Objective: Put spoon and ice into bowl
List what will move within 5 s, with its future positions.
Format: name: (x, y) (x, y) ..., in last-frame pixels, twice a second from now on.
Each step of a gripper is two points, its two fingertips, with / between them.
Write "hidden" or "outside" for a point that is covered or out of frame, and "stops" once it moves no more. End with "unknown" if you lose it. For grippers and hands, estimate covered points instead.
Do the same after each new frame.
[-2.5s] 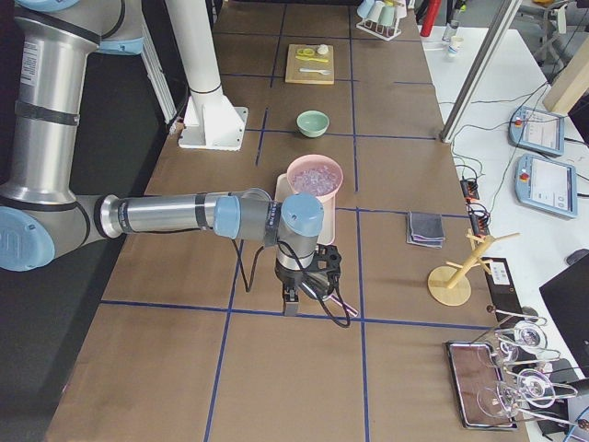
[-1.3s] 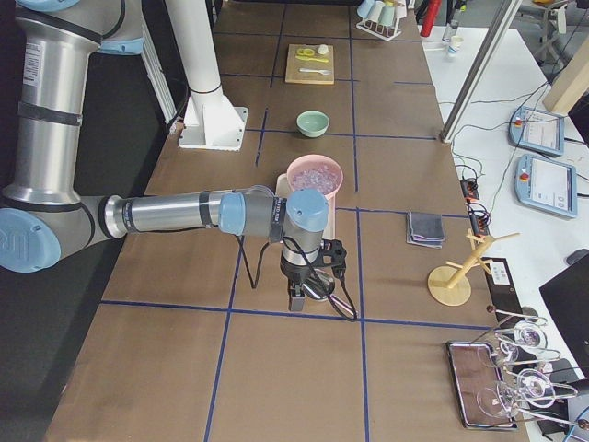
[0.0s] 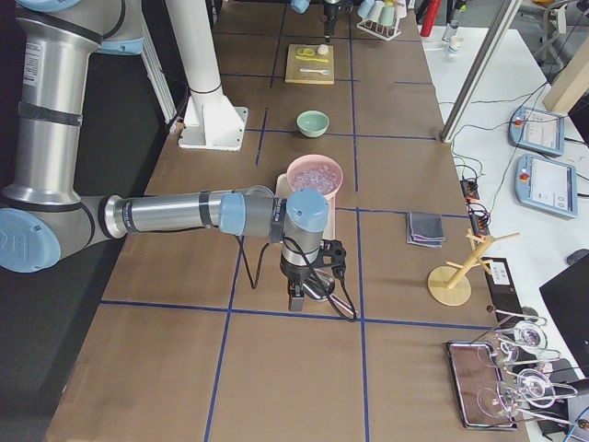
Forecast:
white spoon: (315, 71) (315, 71) (315, 71) (315, 71) (315, 71) (315, 70) (316, 71) (314, 83) (313, 95) (311, 104) (308, 112)
robot's left gripper: (330, 35)/(326, 43) (323, 53)/(318, 62) (318, 62)/(313, 70) (316, 65)/(311, 74) (316, 68)/(311, 75) (314, 72)/(313, 73) (314, 71)/(313, 72) (319, 75)/(318, 76) (315, 93)/(314, 94) (307, 111)/(306, 112) (306, 110)/(303, 116)

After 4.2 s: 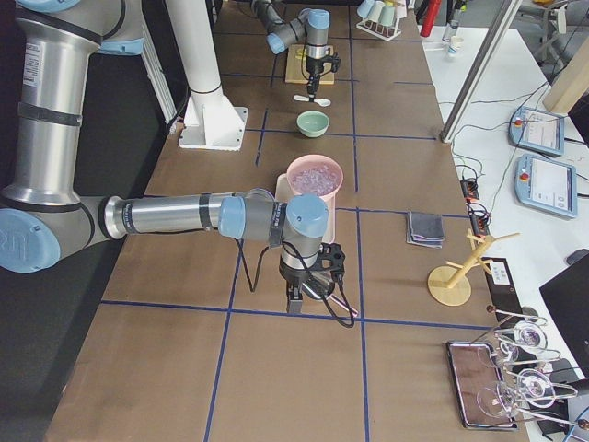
white spoon: (313, 100) (310, 108) (306, 116) (305, 120) (305, 120) (305, 120) (305, 120) hidden hidden hidden hidden
robot's left gripper: (311, 103)/(310, 104) (306, 113)/(305, 114) (308, 107)/(303, 114) (322, 80)/(316, 89) (342, 34)/(335, 43) outside outside stops
robot's right gripper: (289, 277)/(291, 309) (289, 278)/(290, 309) (290, 277)/(291, 308) (294, 271)/(296, 301) (299, 264)/(302, 295) (304, 259)/(307, 290) (313, 248)/(318, 278) (324, 205)/(331, 231) (327, 167)/(336, 188) (310, 160)/(317, 178) (307, 167)/(314, 184)

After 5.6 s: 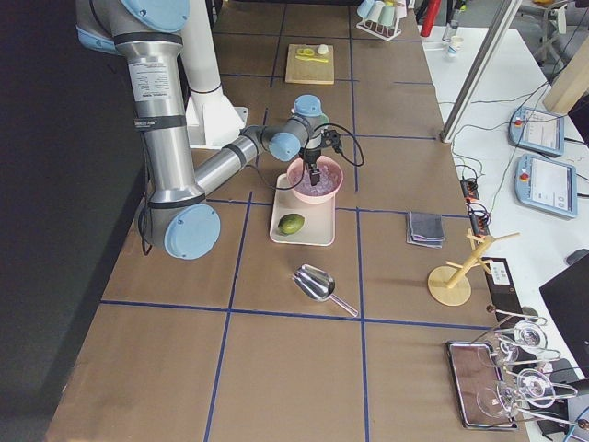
clear ice cube: (318, 183) (318, 183) (318, 183) (318, 182) (318, 176) (319, 165) (323, 137) (320, 120) (317, 121) (314, 124) (313, 126)
robot's right gripper: (309, 169)/(314, 184) (313, 169)/(318, 183) (313, 171)/(318, 184) (313, 171)/(317, 184) (315, 175)/(316, 180) (318, 159)/(319, 164) (323, 131)/(323, 136) (320, 116)/(319, 120) (317, 111)/(316, 115) (314, 121)/(313, 125) (314, 122)/(312, 126)

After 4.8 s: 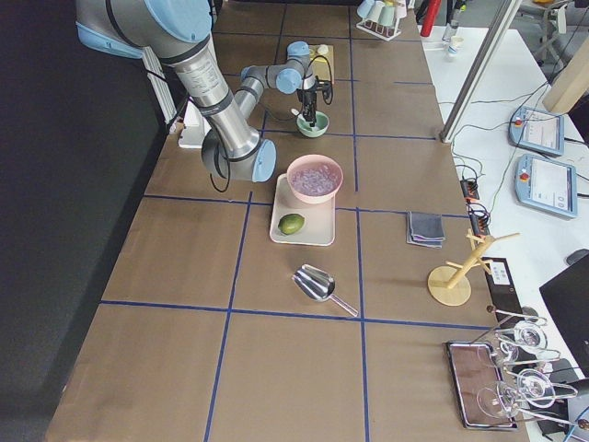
robot's right gripper: (314, 123)/(312, 126) (316, 116)/(313, 126) (334, 112)/(332, 126) (357, 132)/(358, 147) (373, 160)/(379, 180) (362, 211)/(373, 234) (318, 278)/(325, 308) (298, 288)/(301, 320) (301, 284)/(303, 316) stops

